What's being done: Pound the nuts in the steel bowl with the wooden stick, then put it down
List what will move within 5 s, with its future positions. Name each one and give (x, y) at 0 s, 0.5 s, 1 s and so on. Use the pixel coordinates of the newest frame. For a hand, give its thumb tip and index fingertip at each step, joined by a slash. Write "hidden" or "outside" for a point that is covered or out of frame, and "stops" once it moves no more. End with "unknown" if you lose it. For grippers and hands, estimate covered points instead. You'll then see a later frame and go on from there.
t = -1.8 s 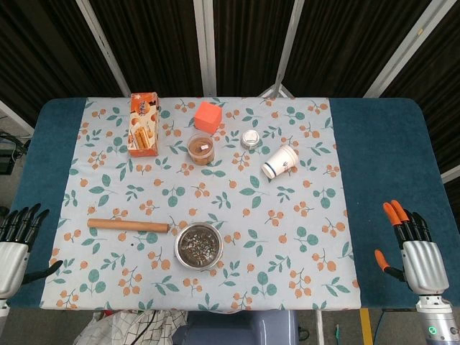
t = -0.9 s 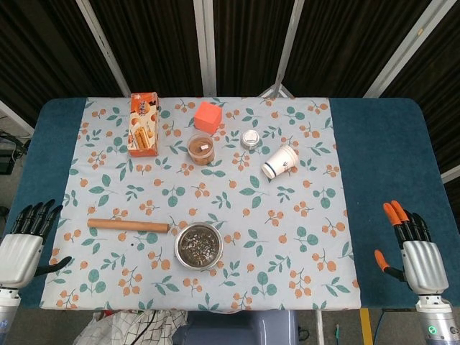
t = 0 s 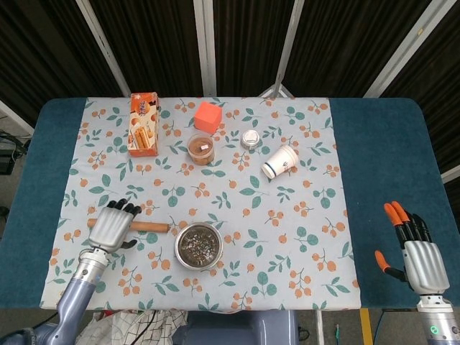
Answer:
wooden stick: (128, 226) (128, 226) (128, 226) (128, 228) (125, 235) (129, 227) (155, 219) (180, 232) (191, 237) (198, 238) (200, 235)
left robot hand: (136, 241)/(139, 210) (150, 236)/(154, 211) (157, 235)/(161, 213) (159, 235)/(162, 216) (159, 231)/(160, 215) (162, 224)/(160, 209) (182, 220)/(179, 205) (205, 236)/(203, 221) (208, 240)/(208, 224) (208, 238)/(208, 223) (210, 235)/(209, 220)

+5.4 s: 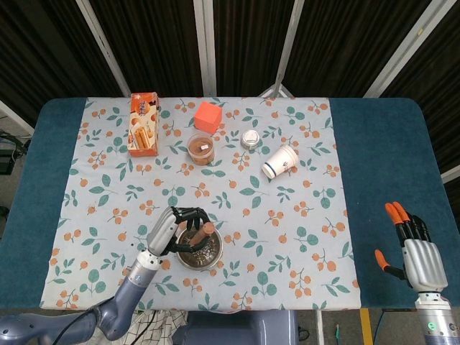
wooden stick: (199, 236) (196, 240) (202, 242) (200, 243) (201, 244) (202, 243) (198, 244) (196, 243) (196, 241) (198, 238) (190, 230)
left robot hand: (208, 237)/(208, 222) (207, 241)/(207, 226) (213, 244)/(213, 230) (211, 246)/(211, 231) (209, 248)/(210, 233) (210, 248)/(211, 233) (207, 247)/(208, 232) (204, 246)/(205, 231) (205, 245)/(205, 230) (205, 243)/(206, 228) (200, 238)/(201, 222)

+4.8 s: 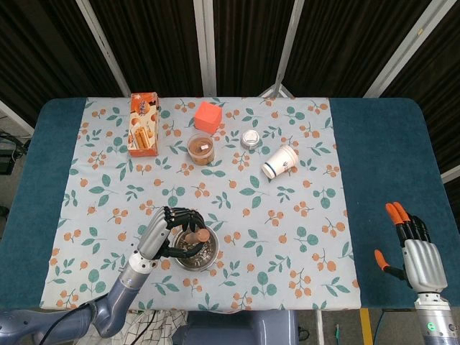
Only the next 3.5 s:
wooden stick: (195, 236) (175, 218) (131, 200) (105, 205) (110, 212) (112, 209) stops
left robot hand: (203, 242)/(203, 227) (189, 227)/(190, 213) (154, 206)/(154, 193) (134, 210)/(134, 197) (139, 215)/(139, 202) (139, 217)/(144, 195) (124, 233)/(126, 195) (73, 261)/(64, 211)

